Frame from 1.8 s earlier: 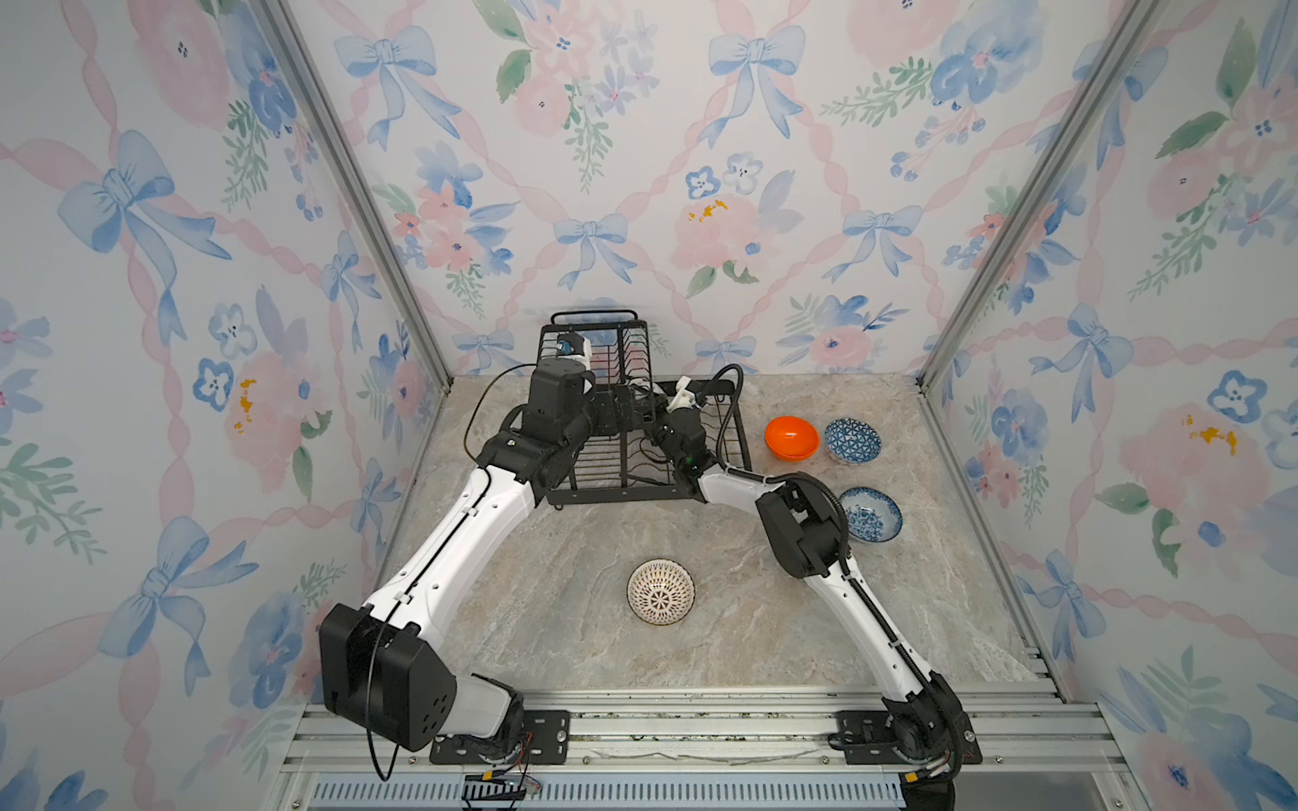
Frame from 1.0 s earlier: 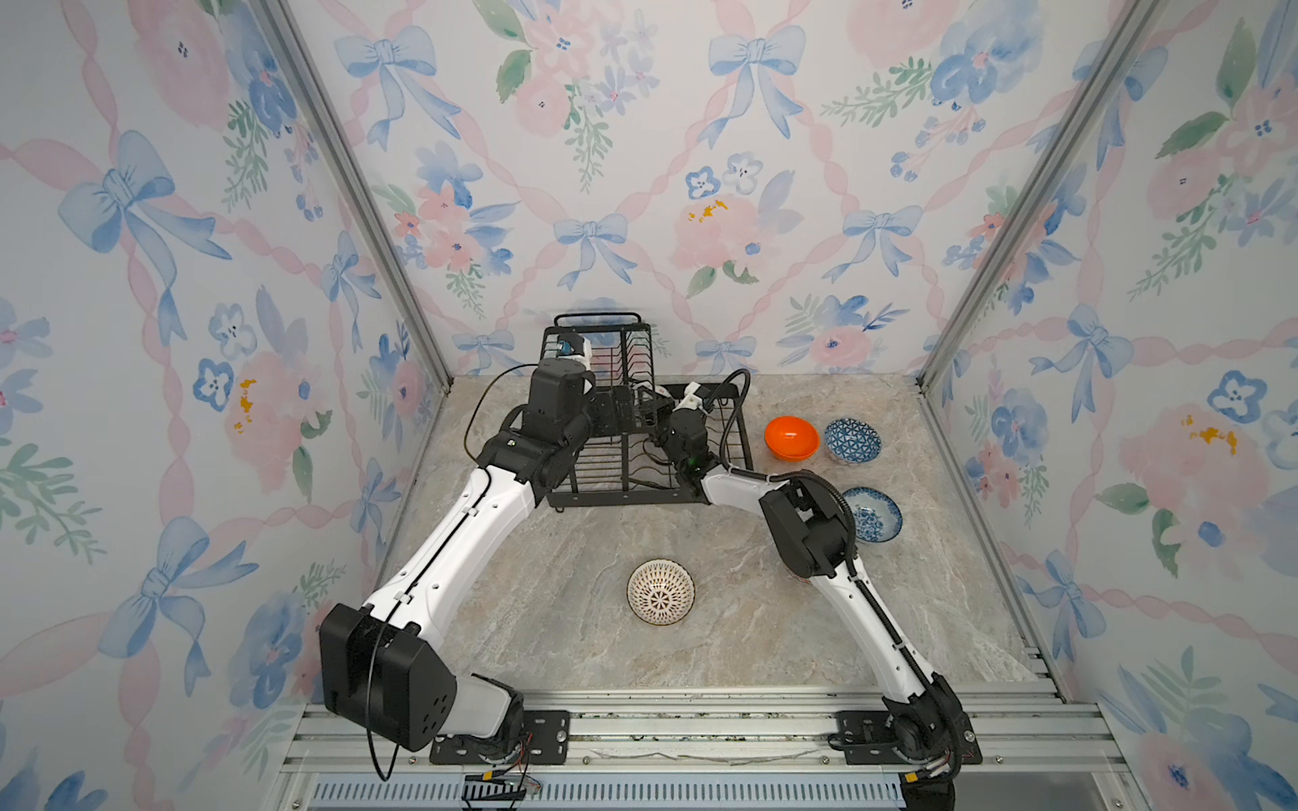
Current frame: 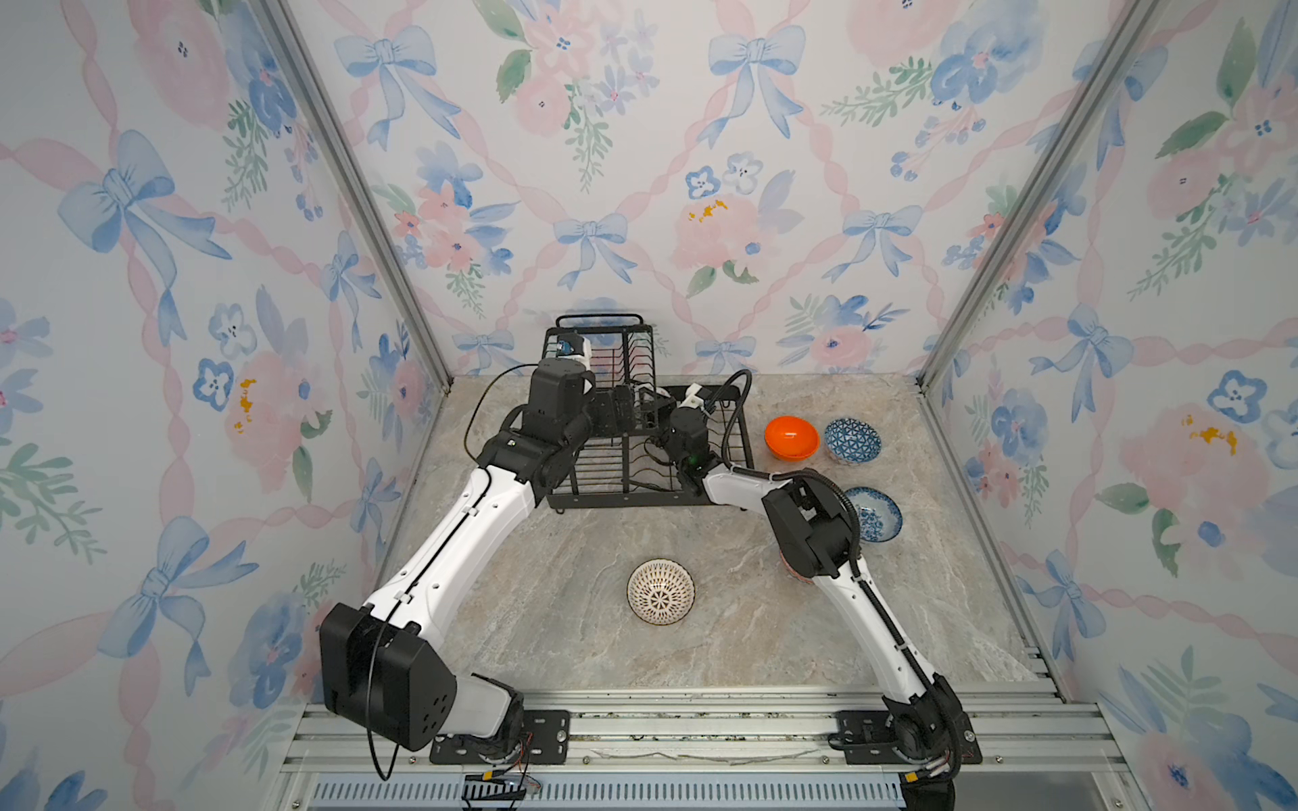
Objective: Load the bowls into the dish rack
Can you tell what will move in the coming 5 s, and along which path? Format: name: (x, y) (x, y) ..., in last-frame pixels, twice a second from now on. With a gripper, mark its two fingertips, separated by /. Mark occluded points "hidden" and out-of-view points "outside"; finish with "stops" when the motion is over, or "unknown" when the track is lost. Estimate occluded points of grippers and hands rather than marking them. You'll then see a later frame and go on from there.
robot's left gripper: (579, 398)/(632, 394) (579, 398)/(632, 394) (580, 397)/(632, 394) (580, 397)/(632, 393) (579, 397)/(632, 394) (579, 398)/(632, 394) (581, 396)/(633, 391) (591, 393)/(643, 388) (606, 402)/(659, 401) (604, 451)/(656, 447) (616, 518)/(666, 511)
robot's right gripper: (639, 389)/(640, 392) (640, 391)/(641, 396) (643, 389)/(645, 397) (647, 387)/(649, 395) (647, 385)/(650, 395) (656, 383)/(659, 395) (668, 381)/(672, 394) (688, 365)/(695, 382) (690, 370)/(720, 391) (710, 432)/(759, 441) (785, 451)/(840, 465)

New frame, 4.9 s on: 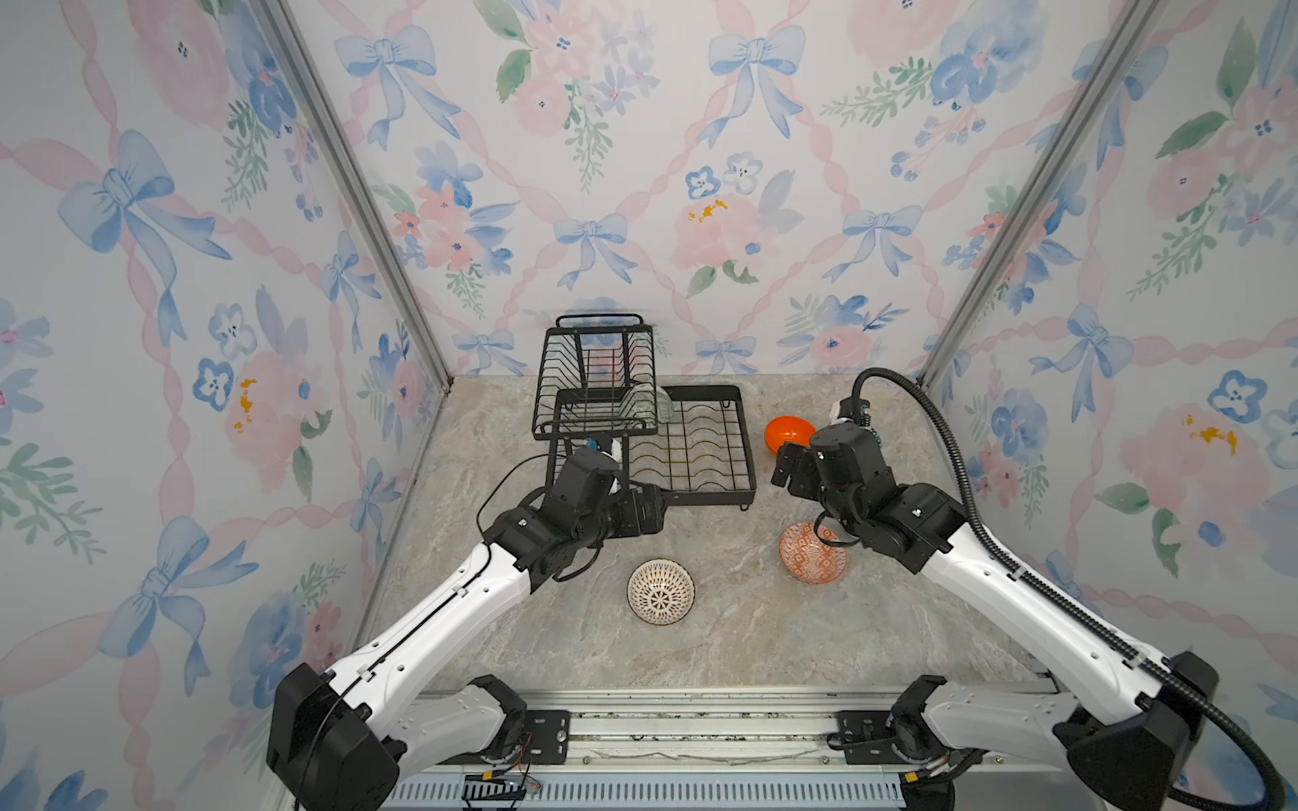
white bowl with brown lattice pattern: (661, 590) (661, 590) (662, 590) (663, 590) (669, 582) (693, 547) (743, 480) (770, 414) (764, 370) (756, 347) (748, 352)
robot's left gripper: (615, 508)/(665, 502) (614, 562)/(664, 556) (613, 587)/(653, 583) (629, 587)/(643, 586) (641, 585)/(644, 585) (657, 554)/(659, 554) (711, 488)/(713, 488) (736, 411)/(738, 411) (731, 379)/(733, 379) (724, 350)/(726, 350) (720, 355)/(721, 355)
robot's right gripper: (780, 451)/(835, 464) (794, 471)/(847, 486) (777, 480)/(828, 490) (762, 473)/(812, 481) (765, 466)/(815, 474) (771, 460)/(821, 471) (806, 407)/(849, 434) (822, 334)/(854, 375) (807, 284)/(822, 338) (780, 277)/(787, 334) (761, 281)/(762, 333)

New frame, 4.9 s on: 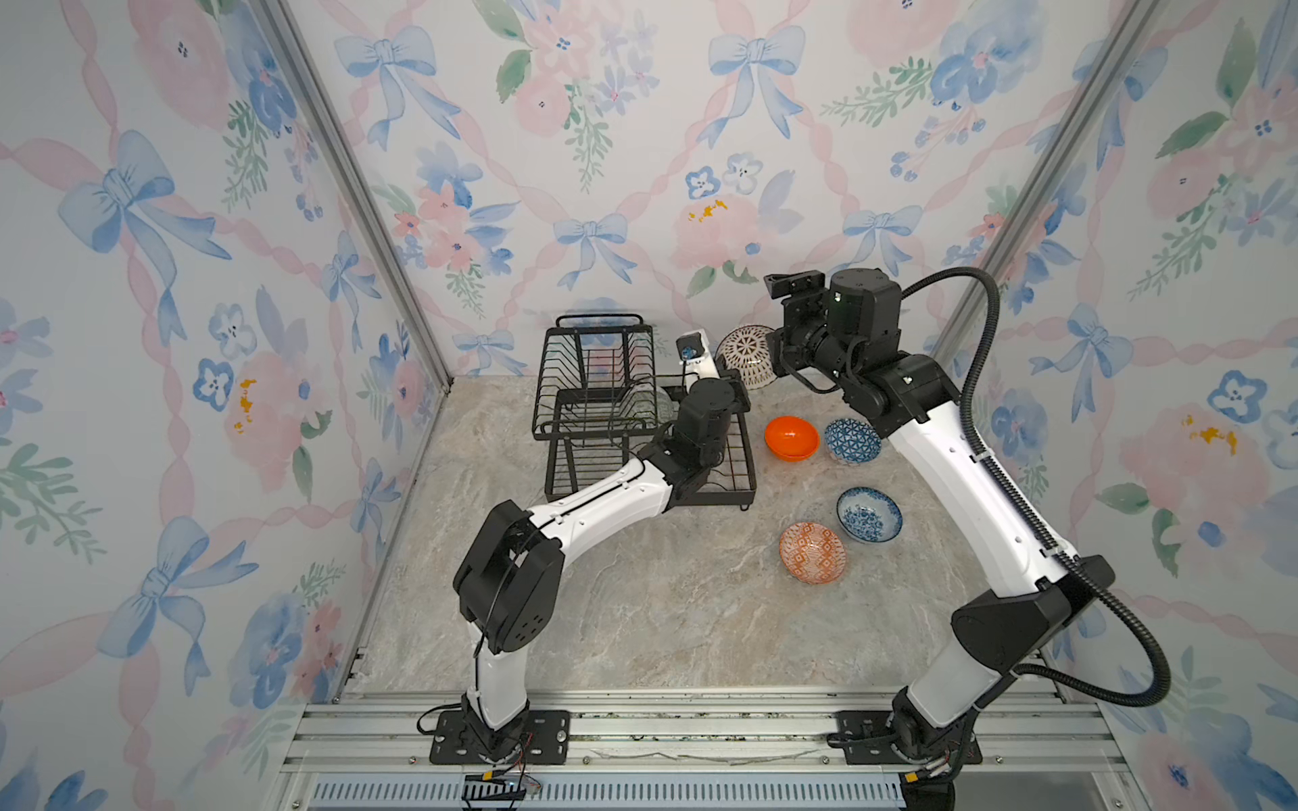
white bowl with brown lattice pattern: (750, 355) (741, 347) (734, 347) (724, 345) (719, 348) (738, 355) (759, 361) (732, 384) (706, 398) (683, 408) (666, 414)
robot's left gripper: (720, 358)/(722, 358) (714, 349)/(716, 348) (708, 352)/(710, 352) (696, 352)/(698, 352) (682, 351)/(709, 344) (671, 367)/(729, 354) (658, 394)/(717, 390) (631, 391)/(686, 383) (615, 389)/(666, 379) (611, 389)/(661, 381) (606, 396)/(657, 389)
robot's right gripper: (767, 277)/(767, 332) (757, 288)/(755, 331) (740, 308)/(738, 330) (727, 309)/(727, 316) (719, 318)/(718, 323) (736, 331)/(735, 335) (763, 330)/(764, 335) (726, 354)/(728, 358) (703, 370)/(704, 373) (674, 385)/(675, 388) (658, 403)/(659, 407)

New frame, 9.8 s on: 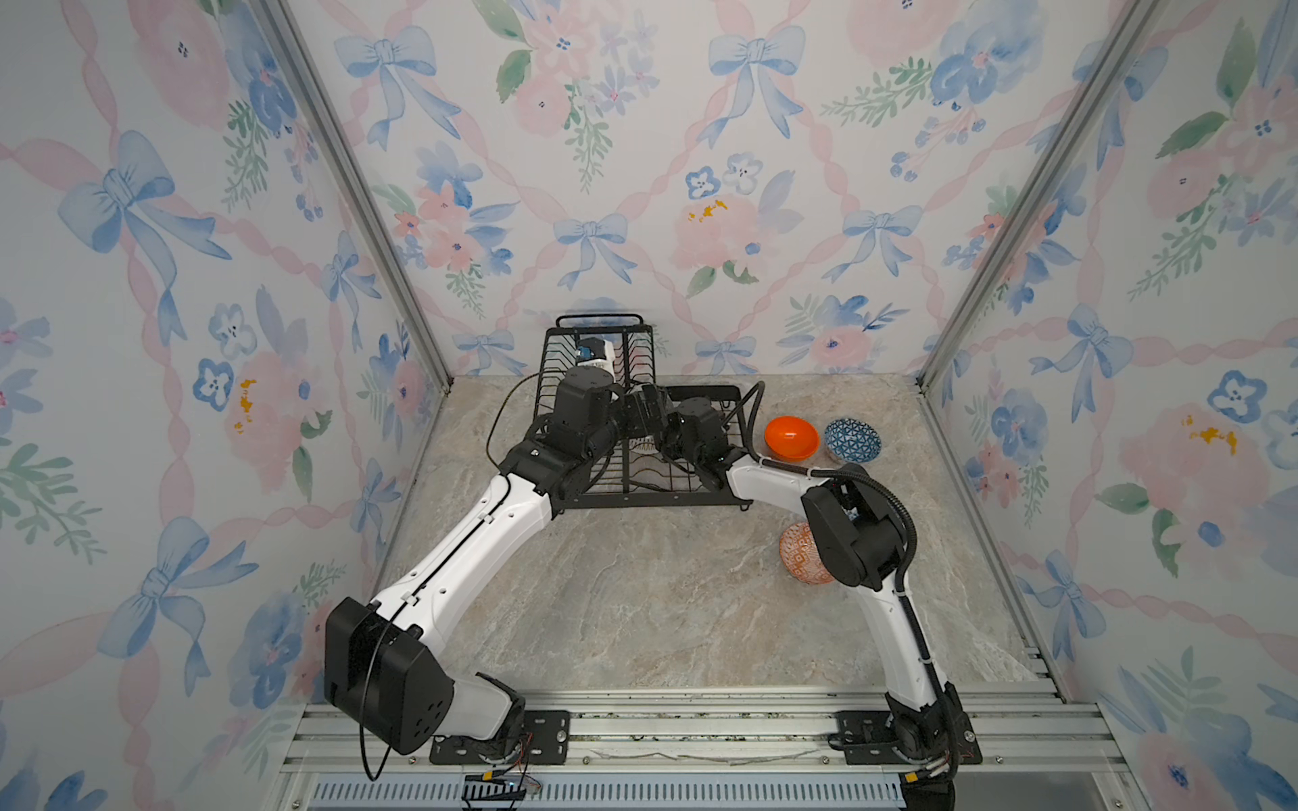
robot's left gripper: (614, 401)/(665, 393) (616, 399)/(667, 391) (617, 398)/(668, 390) (617, 399)/(669, 395) (632, 401)/(686, 403) (679, 395)/(731, 409) (722, 413)/(772, 437) (760, 448)/(808, 479) (746, 499)/(794, 526) (746, 517)/(797, 543) (734, 503)/(785, 528)
robot's right gripper: (652, 410)/(653, 422) (663, 408)/(663, 422) (675, 403)/(675, 419) (672, 388)/(688, 420) (702, 413)/(741, 433) (810, 424)/(853, 452) (862, 458)/(900, 497) (856, 505)/(903, 537) (830, 550)/(880, 573) (815, 558)/(864, 577) (812, 557)/(853, 572)

